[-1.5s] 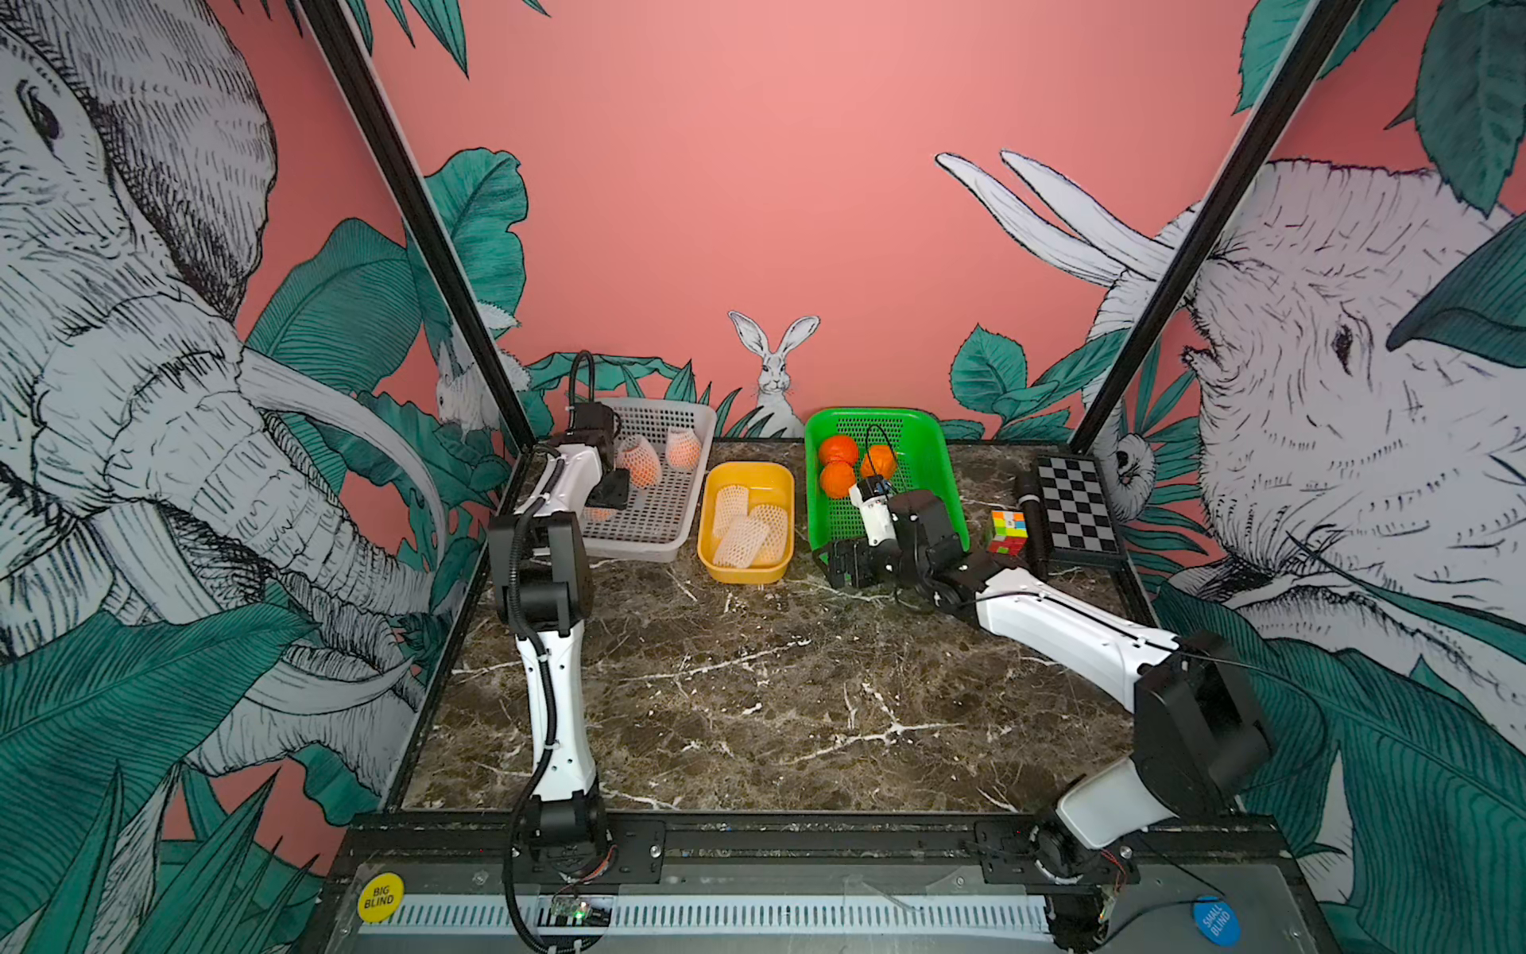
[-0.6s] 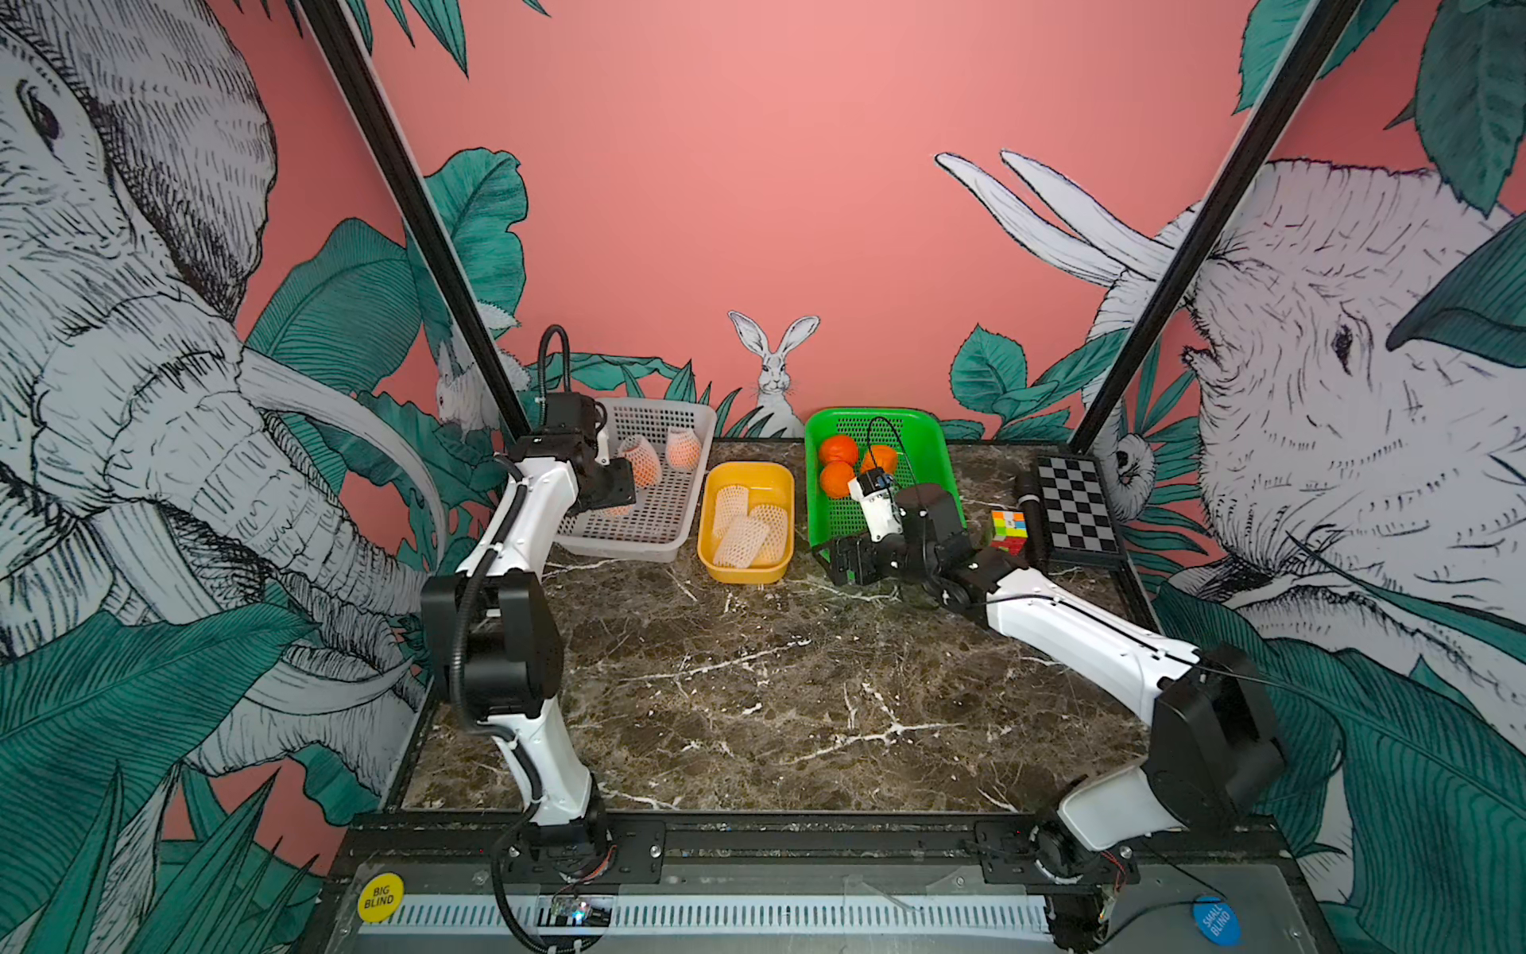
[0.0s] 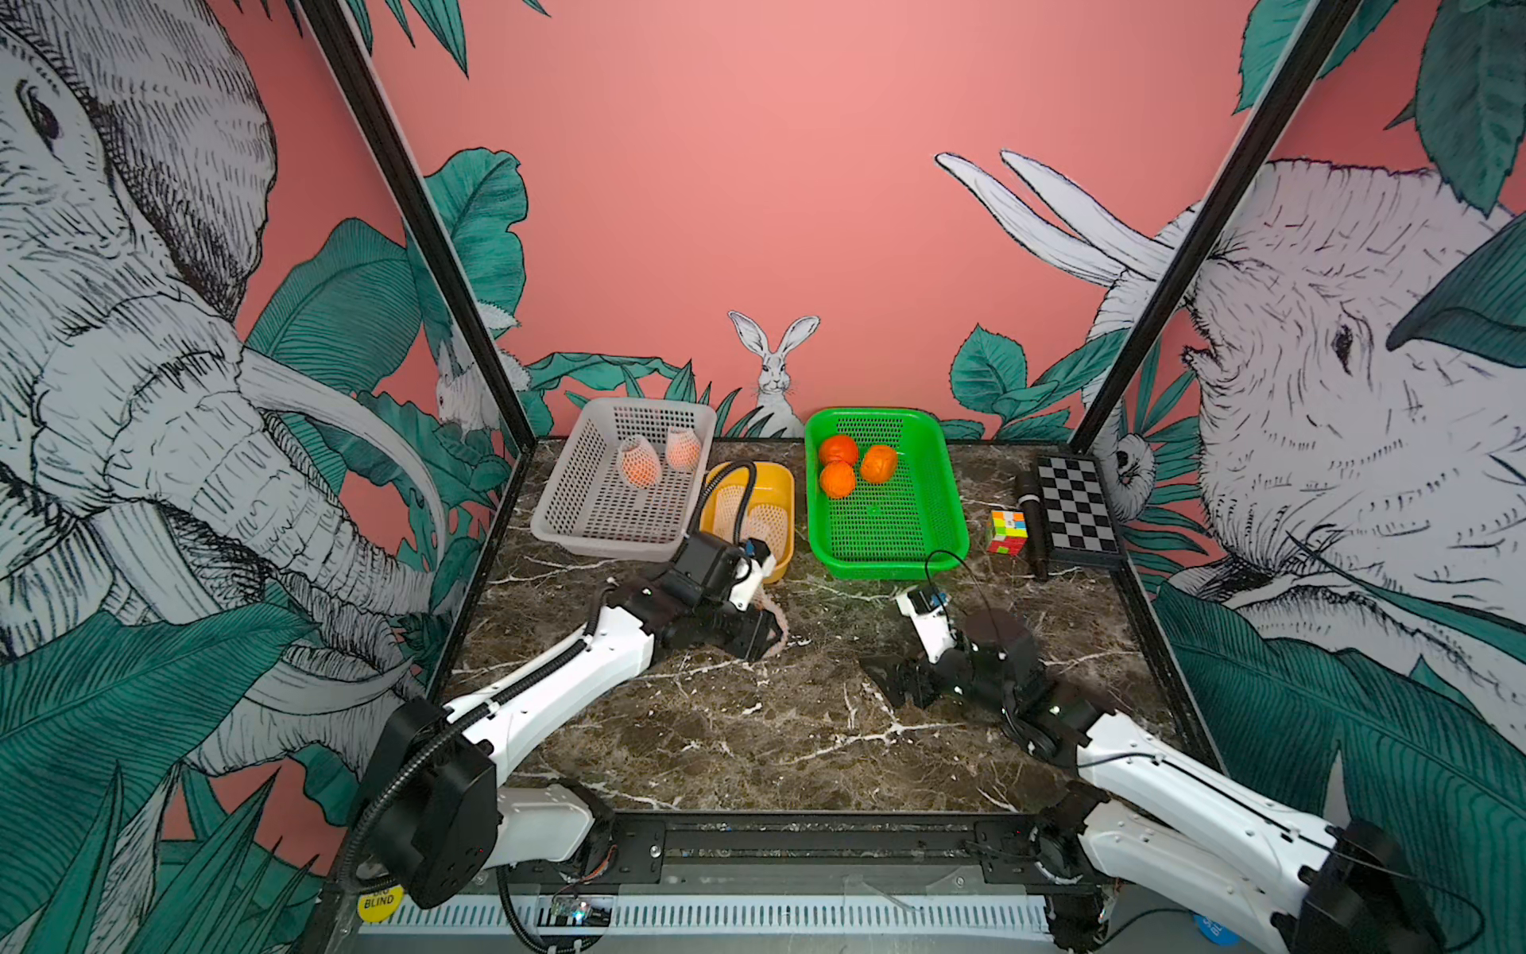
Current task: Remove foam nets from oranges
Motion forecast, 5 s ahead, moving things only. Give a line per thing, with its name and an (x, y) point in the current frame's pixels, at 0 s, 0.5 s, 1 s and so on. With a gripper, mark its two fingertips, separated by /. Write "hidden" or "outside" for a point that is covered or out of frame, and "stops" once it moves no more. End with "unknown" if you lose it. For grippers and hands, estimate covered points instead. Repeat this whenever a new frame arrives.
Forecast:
orange: (761, 627) (781, 649) (801, 671) (815, 692) stops
white foam net: (763, 627) (783, 649) (803, 671) (817, 692) stops
left gripper: (761, 656)/(777, 615) (779, 682)/(797, 636) (797, 709)/(816, 656) (807, 728)/(826, 673) (809, 732)/(822, 681) (813, 732)/(819, 682) (813, 732)/(818, 682) (813, 732)/(818, 682) (806, 727)/(810, 688) (796, 720)/(801, 696) (792, 709)/(798, 687)
right gripper: (889, 704)/(861, 665) (890, 713)/(861, 674) (891, 722)/(861, 682) (888, 732)/(857, 693) (879, 740)/(849, 705) (865, 740)/(836, 711) (851, 735)/(822, 709) (847, 727)/(826, 706) (846, 722)/(828, 704) (846, 718)/(830, 701) (863, 731)/(836, 708)

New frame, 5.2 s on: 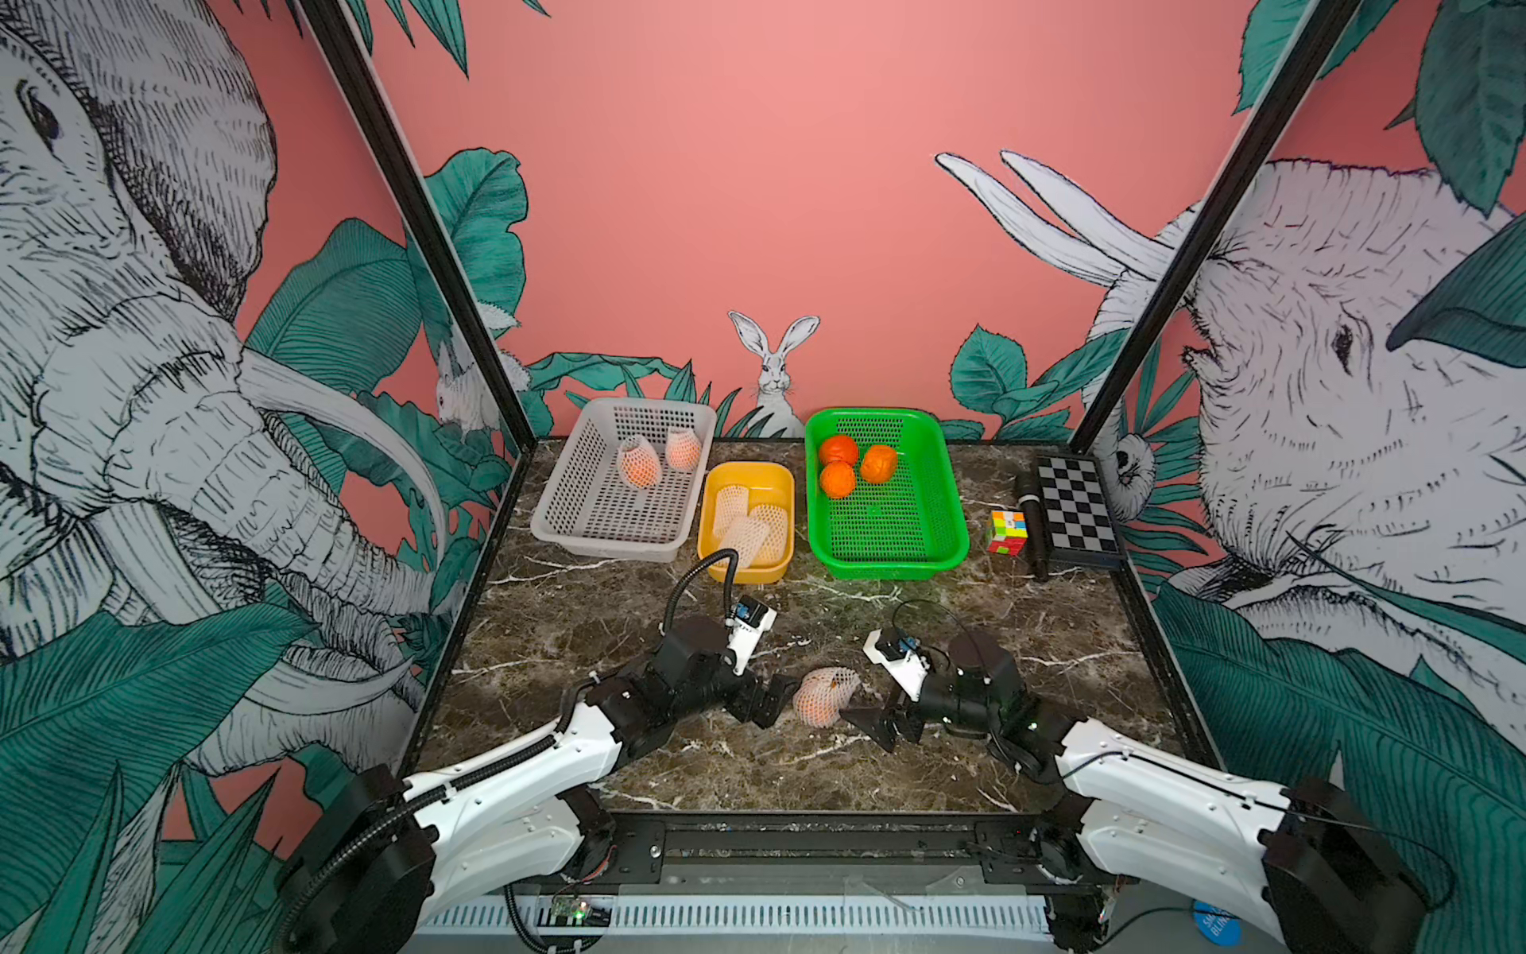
white foam net: (823, 696) (825, 696) (825, 697) (820, 699) (820, 699) (823, 696) (827, 688) (838, 672) (841, 672) (842, 673) (833, 661)
left gripper: (789, 704)/(796, 682) (798, 699)/(805, 686) (803, 696)/(808, 687) (799, 693)/(804, 681) (798, 682)/(810, 658) (789, 673)/(803, 647) (786, 664)/(801, 640) (795, 667)/(809, 643) (825, 678)/(817, 658) (830, 674)/(822, 661) (826, 658)/(821, 649)
right gripper: (870, 737)/(839, 711) (874, 745)/(846, 715) (850, 729)/(824, 705) (837, 715)/(814, 691) (835, 703)/(823, 689) (836, 694)/(826, 681) (839, 682)/(829, 670) (846, 661)/(838, 651) stops

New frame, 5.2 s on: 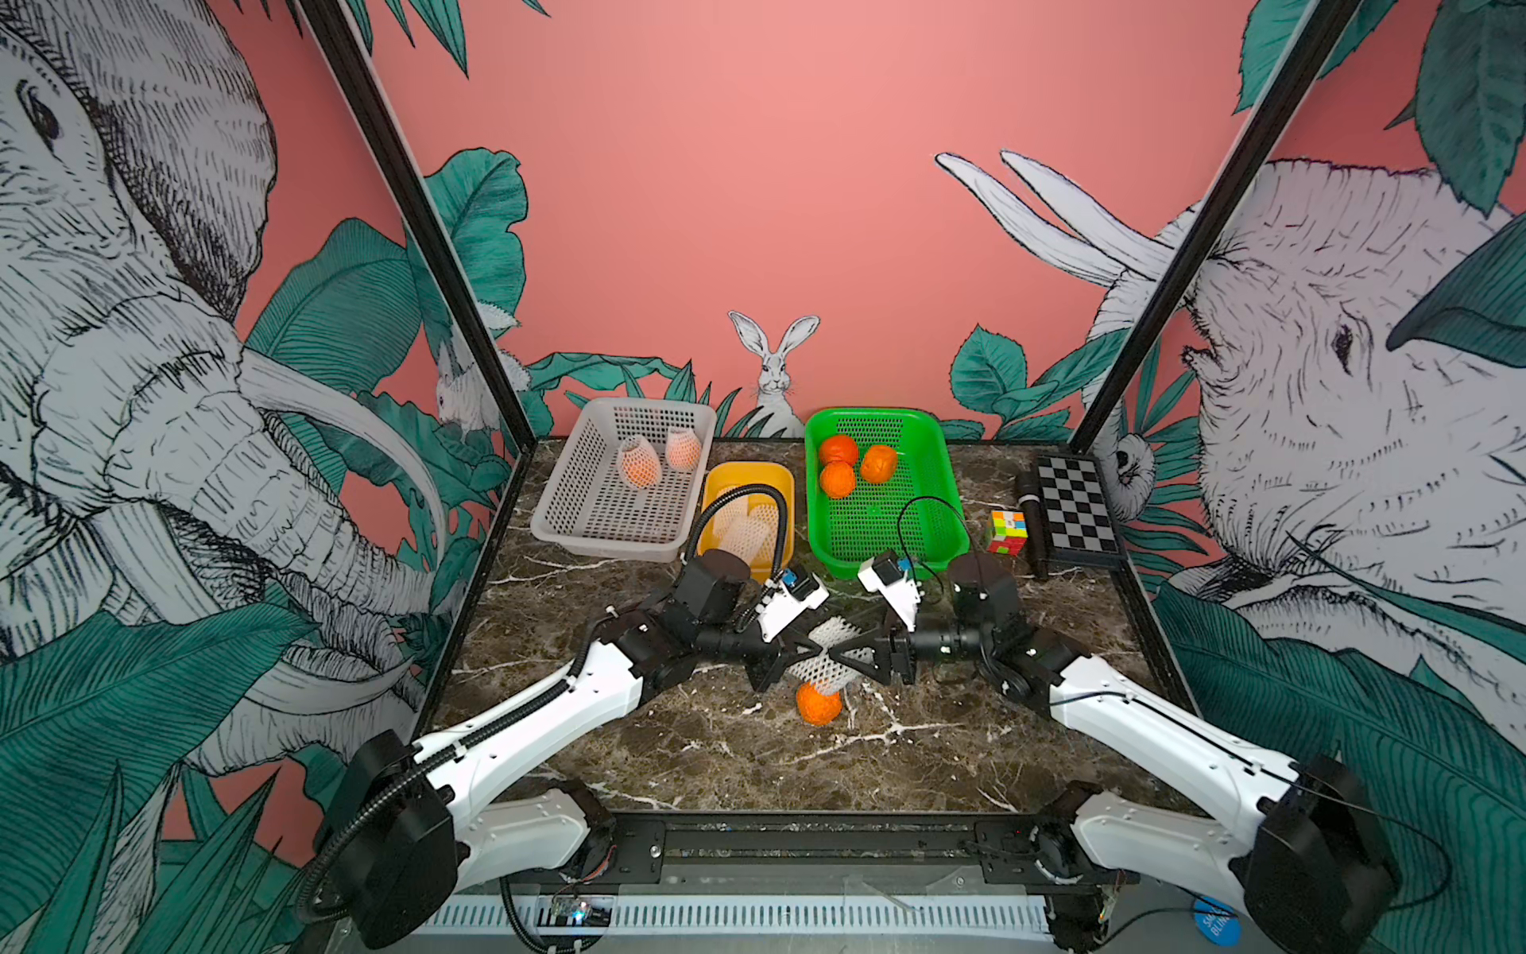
white foam net: (830, 656) (801, 603) (758, 532) (750, 498) (754, 484) stops
left gripper: (825, 651)/(820, 644) (789, 608)/(787, 599) (751, 539)/(749, 529) (748, 493)/(745, 483) (754, 479)/(751, 470) (753, 489)/(754, 480) (752, 490)/(757, 478) (754, 497)/(765, 480) (755, 498)/(770, 482) (754, 496)/(770, 445) (754, 492)/(773, 429)
right gripper: (842, 665)/(830, 649) (904, 670)/(870, 627) (904, 663)/(870, 618) (891, 652)/(863, 608) (885, 642)/(858, 601) (885, 642)/(858, 601) (883, 631)/(857, 591) (859, 584)/(839, 545) (813, 520)/(802, 484) (792, 517)/(784, 482) (781, 522)/(776, 489)

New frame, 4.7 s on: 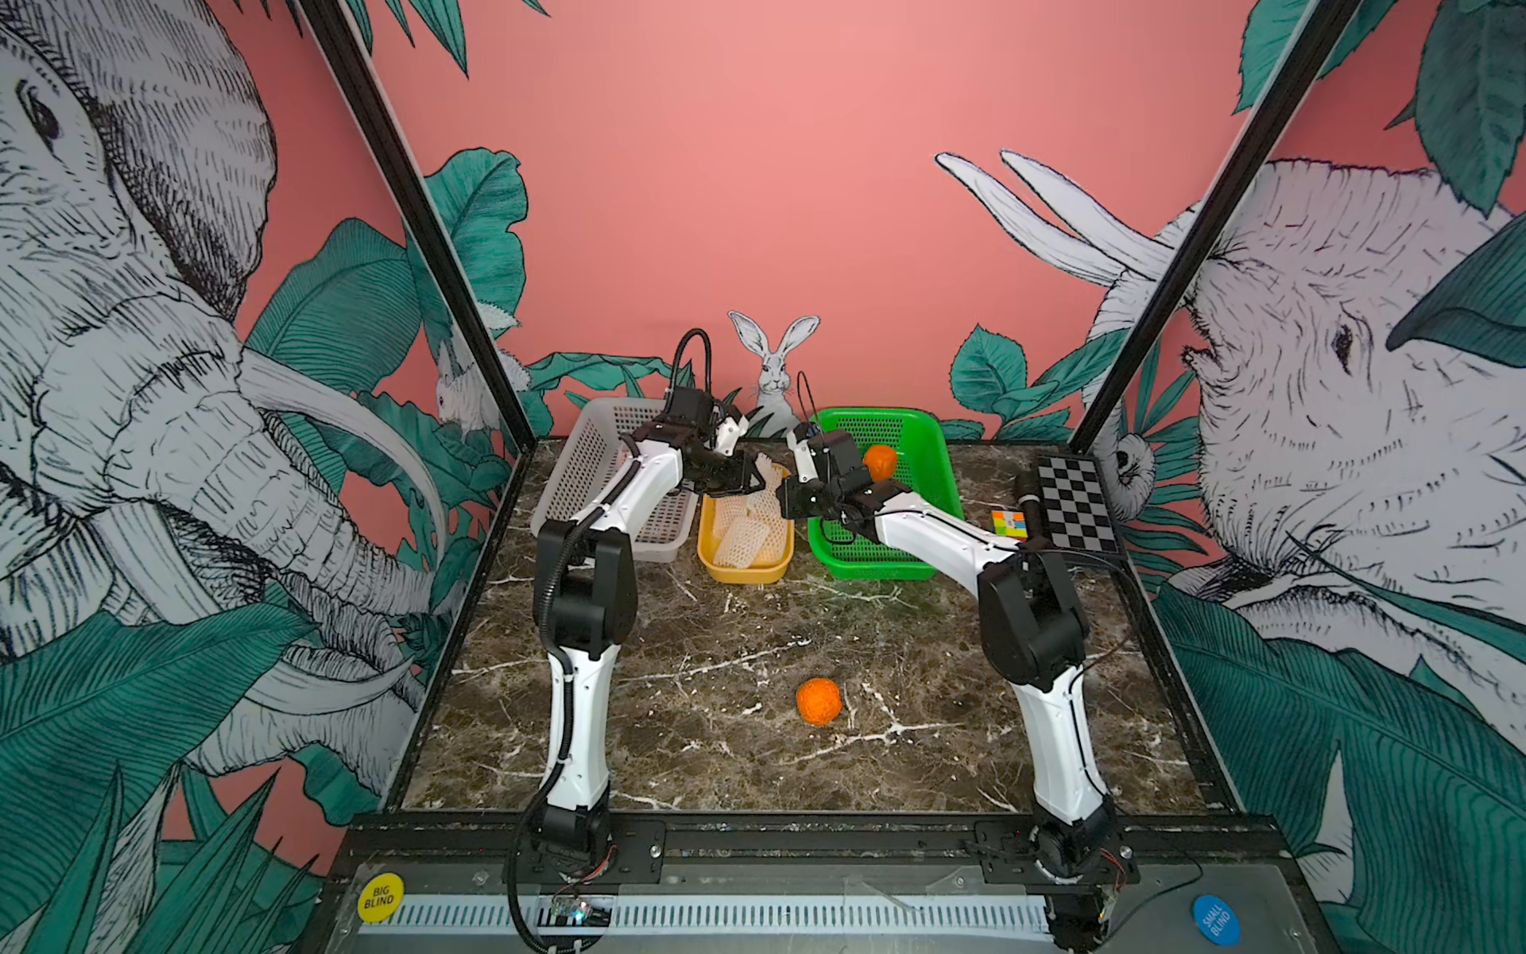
white foam net: (761, 487) (757, 487) (752, 487) (753, 494) (757, 508) stops
left gripper: (754, 494)/(770, 420) (755, 491)/(775, 434) (753, 489)/(773, 453) (748, 497)/(756, 482) (750, 509)/(761, 495) (747, 512)/(759, 498) (744, 496)/(754, 481) (740, 501)/(749, 484) (732, 520)/(741, 501) (742, 595)/(755, 572) (743, 644)/(759, 622)
right gripper: (785, 518)/(777, 484) (779, 524)/(775, 492) (781, 524)/(777, 494) (796, 511)/(784, 483) (780, 524)/(768, 498) (770, 534)/(764, 506) (770, 534)/(765, 504) (773, 524)/(764, 495) (782, 531)/(766, 502) (829, 658)/(816, 617) (842, 718)/(821, 672)

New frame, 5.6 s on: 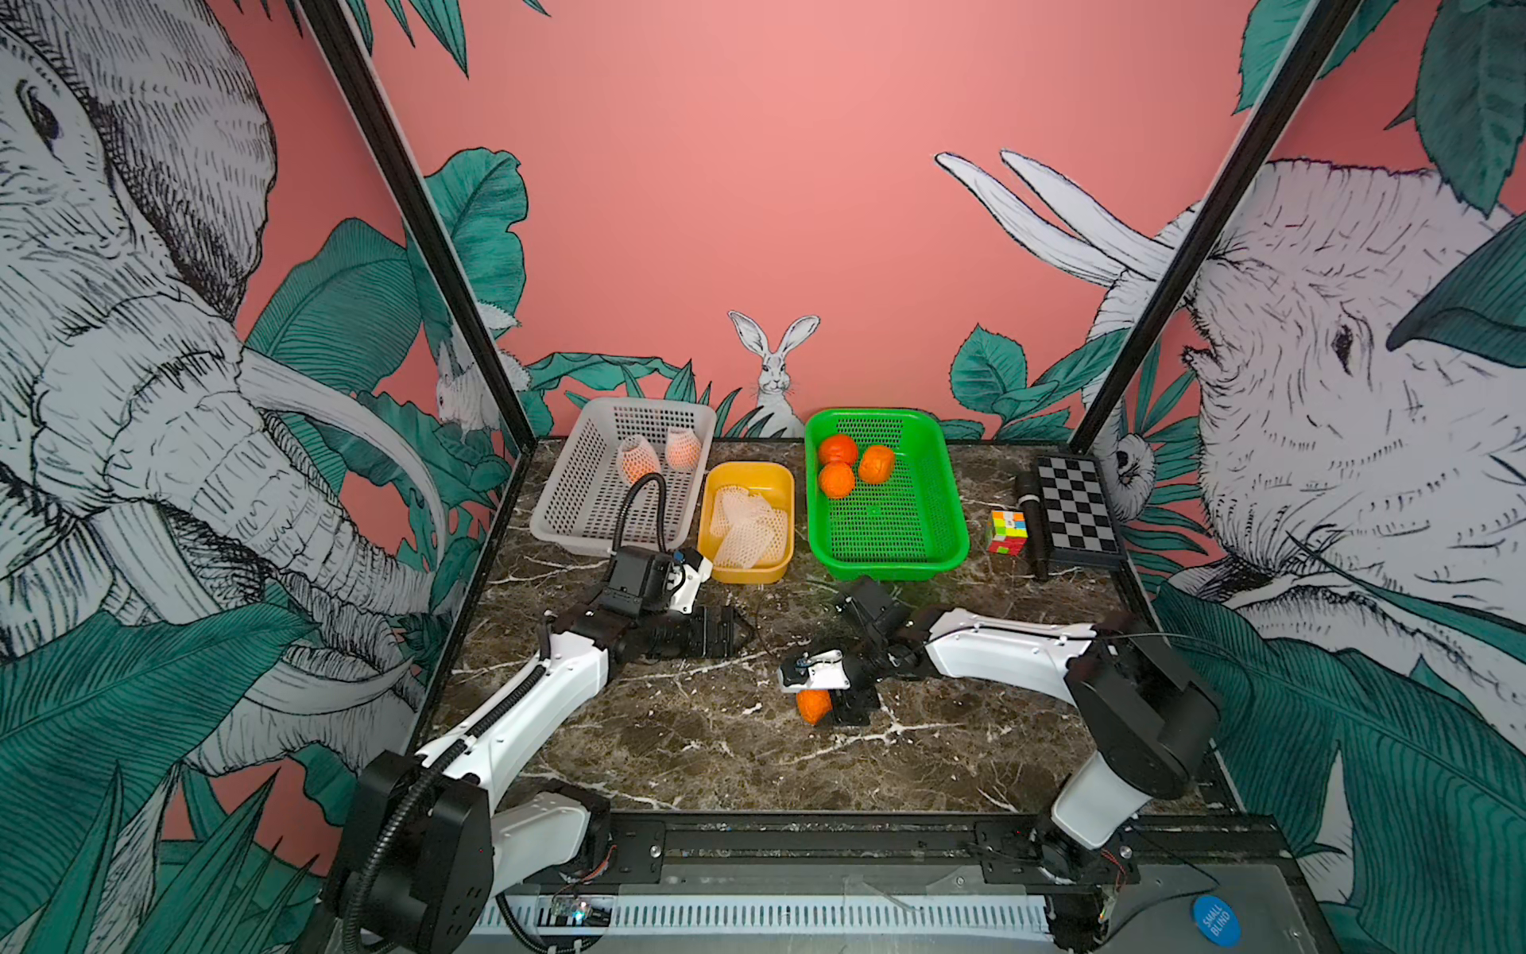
orange: (818, 701) (820, 692) (859, 548) (873, 508) (879, 483) stops
left gripper: (737, 651)/(754, 627) (727, 644)/(744, 620) (736, 590)/(750, 564) (741, 560)/(757, 536) (739, 545)/(756, 521) (723, 546)/(740, 522) (701, 547)/(718, 522) (681, 537)/(698, 511) (667, 529)/(683, 502) (658, 523)/(670, 492) (658, 526)/(666, 491)
right gripper: (825, 723)/(804, 680) (825, 713)/(806, 670) (862, 570)/(848, 544) (868, 521)/(866, 497) (866, 492)/(881, 475) (862, 486)/(888, 475) (860, 484)/(890, 475) (858, 486)/(890, 475) (856, 498)/(880, 478) (858, 515)/(865, 486) (857, 540)/(852, 507)

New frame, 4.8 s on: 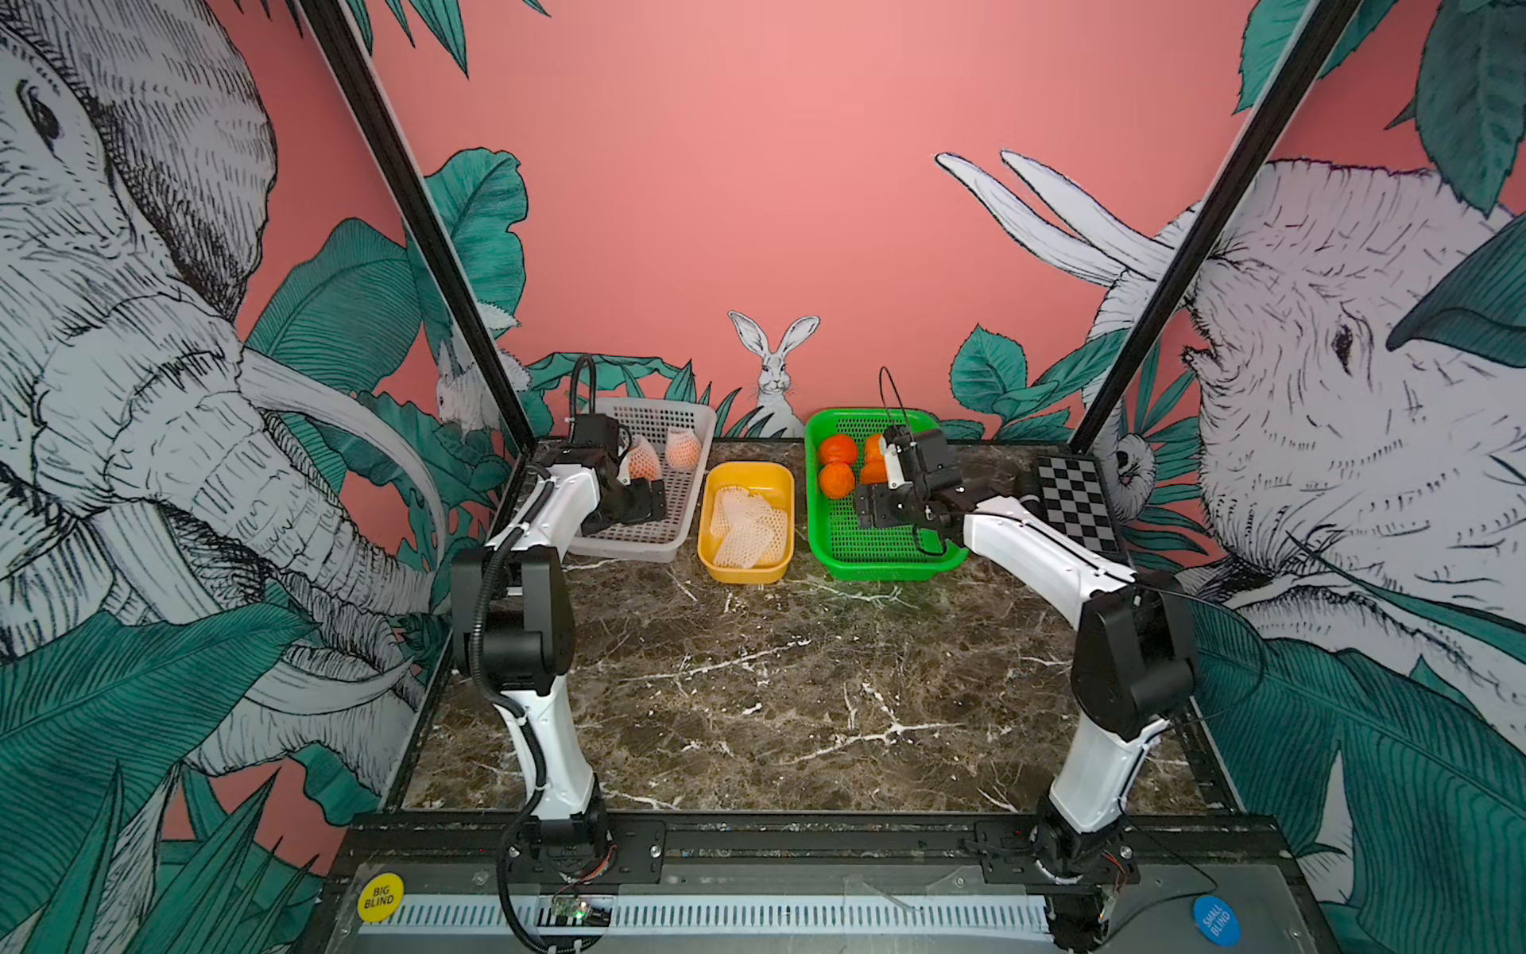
orange in white foam net: (639, 463) (638, 479) (637, 483) (638, 485) (638, 489) (634, 491) (637, 477) (699, 557) (763, 658) (775, 680) (777, 682)
left gripper: (653, 520)/(663, 487) (666, 535)/(672, 502) (663, 525)/(666, 490) (662, 507)/(652, 480) (661, 494)/(636, 476) (655, 496)/(622, 482) (658, 490)/(643, 464) (713, 580)/(719, 541) (766, 690)/(783, 651) (774, 722)/(795, 686) (772, 732)/(796, 699)
right gripper: (858, 525)/(856, 491) (856, 551)/(849, 518) (854, 551)/(847, 518) (847, 550)/(838, 518) (839, 549)/(830, 518) (839, 551)/(830, 520) (847, 571)/(831, 539) (866, 668)/(842, 633) (877, 743)/(852, 708) (871, 749)/(841, 718) (863, 749)/(827, 723)

